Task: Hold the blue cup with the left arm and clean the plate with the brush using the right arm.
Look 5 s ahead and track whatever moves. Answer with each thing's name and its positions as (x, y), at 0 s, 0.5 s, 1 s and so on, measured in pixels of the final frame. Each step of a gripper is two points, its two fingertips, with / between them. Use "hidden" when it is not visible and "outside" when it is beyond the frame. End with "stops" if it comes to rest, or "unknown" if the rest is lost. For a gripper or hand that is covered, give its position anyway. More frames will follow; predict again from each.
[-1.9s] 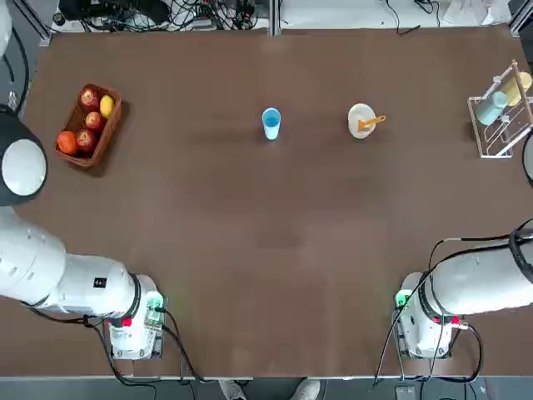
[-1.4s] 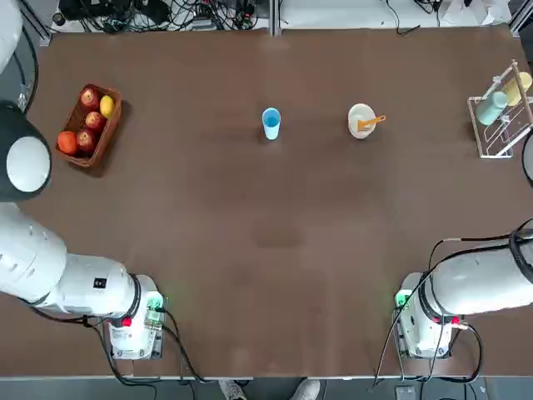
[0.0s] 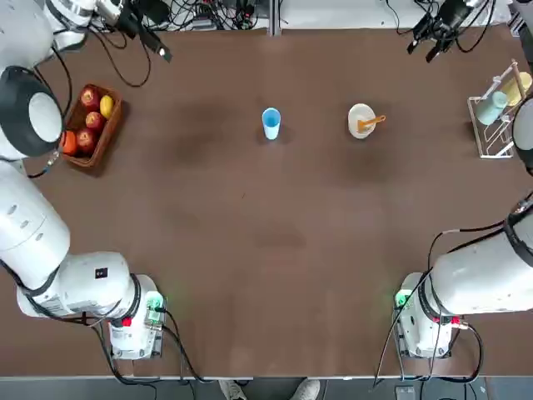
left gripper: (171, 55)/(169, 62) (197, 79)/(194, 95) (221, 97)/(216, 117) (235, 103)/(231, 124) (245, 105)/(241, 127) (256, 107)/(252, 130) (262, 109)/(258, 132) (265, 111)/(262, 135) (268, 113)/(265, 137) (270, 114)/(268, 137) (273, 114)/(270, 137)
right gripper: (409, 53)/(428, 62) (398, 76)/(413, 87) (391, 95)/(402, 109) (386, 105)/(396, 119) (382, 109)/(390, 122) (378, 112)/(385, 125) (376, 114)/(382, 127) stops

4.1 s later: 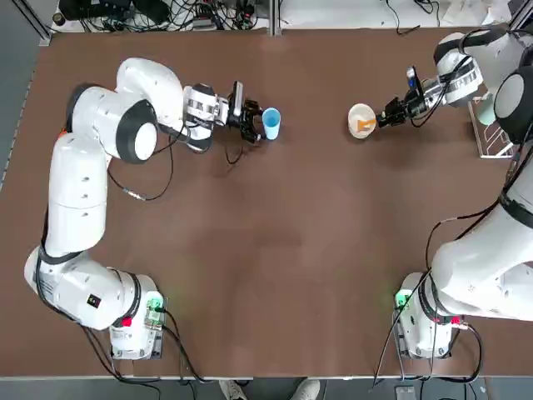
orange-handled brush: (368, 123) (368, 123) (368, 123) (368, 123) (368, 123) (368, 123) (366, 112) (361, 97) (347, 85) (322, 78) (300, 85)
left gripper: (268, 113)/(266, 138) (271, 114)/(268, 137) (273, 114)/(271, 137) (276, 115)/(273, 137) (277, 118)/(275, 135) stops
right gripper: (376, 118)/(380, 127) (376, 117)/(380, 125) (377, 116)/(380, 124) (378, 116)/(381, 123) (378, 117)/(380, 122) (378, 116)/(380, 120) (376, 105)/(379, 109) (371, 84)/(374, 87) (356, 68)/(359, 71) (326, 62)/(331, 64) (301, 71)/(305, 72)

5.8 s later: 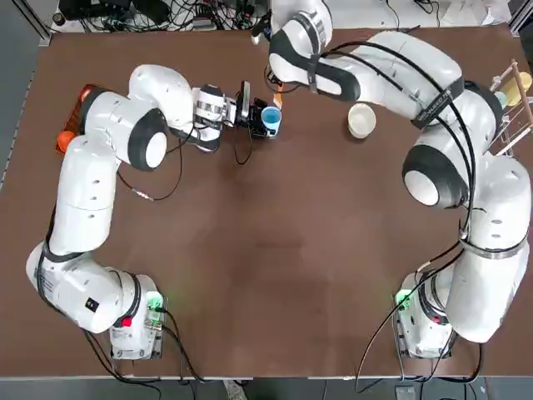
orange-handled brush: (277, 98) (273, 105) (272, 109) (271, 113) (271, 111) (271, 108) (272, 106) (273, 108) (271, 112) (270, 116) (271, 118)
right gripper: (277, 86)/(281, 87) (272, 92)/(277, 93) (271, 97)/(275, 98) (270, 101)/(274, 102) (270, 98)/(275, 99) (271, 95)/(275, 96) (272, 94)/(276, 94) (273, 96)/(277, 97) (271, 99)/(275, 100) (269, 104)/(273, 104) (271, 106)/(275, 106)

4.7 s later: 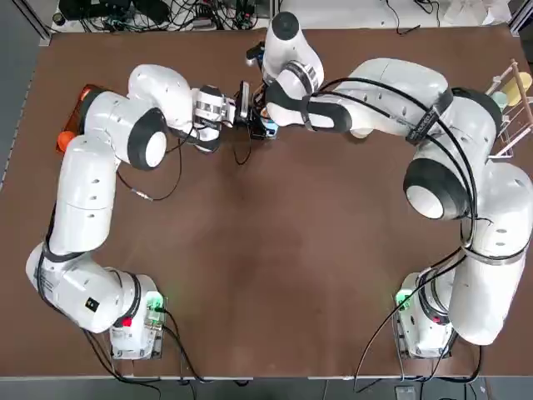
orange-handled brush: (270, 118) (272, 118) (273, 117) (277, 112) (290, 98) (303, 85) (319, 75) (341, 69) (356, 76) (365, 90) (375, 103)
right gripper: (269, 105)/(273, 106) (272, 106)/(276, 107) (274, 106)/(279, 107) (278, 99)/(283, 101) (293, 86)/(297, 88) (307, 72)/(311, 74) (324, 60)/(328, 63) (349, 55)/(352, 58) (366, 63)/(369, 67) (376, 77)/(379, 81) (386, 91)/(389, 95)

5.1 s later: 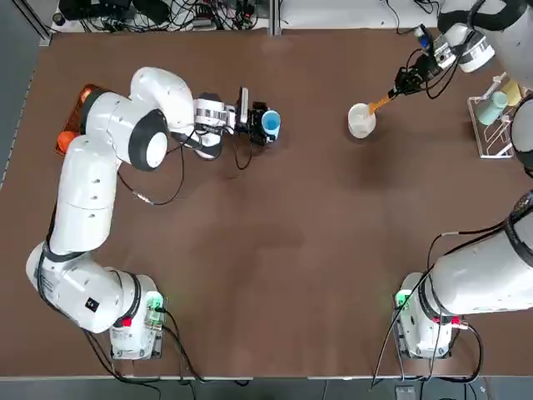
orange-handled brush: (376, 106) (373, 110) (369, 114) (366, 118) stops
left gripper: (276, 119)/(274, 138) (274, 117)/(272, 139) (272, 115)/(269, 139) (269, 113)/(266, 139) (264, 114)/(262, 139) (254, 111)/(252, 137) (234, 103)/(233, 128) (200, 85)/(199, 110) (171, 65)/(173, 88) (152, 48)/(158, 65) (147, 31)/(151, 48)
right gripper: (388, 94)/(391, 98) (385, 98)/(389, 103) (380, 103)/(384, 107) (376, 107)/(380, 112) (378, 105)/(383, 113) (382, 105)/(389, 114) (392, 100)/(401, 106) (404, 82)/(420, 81) (411, 58)/(432, 55) (426, 29)/(454, 29) (446, 12)/(480, 15)

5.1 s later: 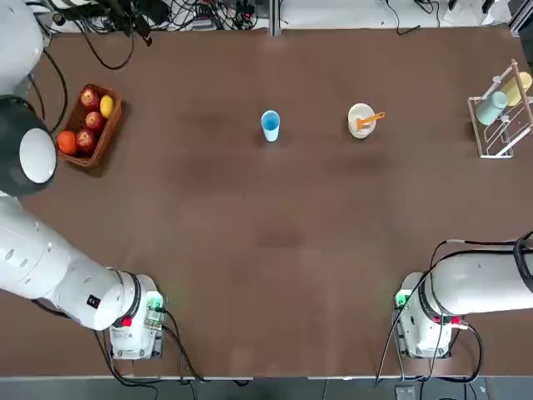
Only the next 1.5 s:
left gripper: (147, 28)/(150, 45) (132, 10)/(135, 27) outside outside

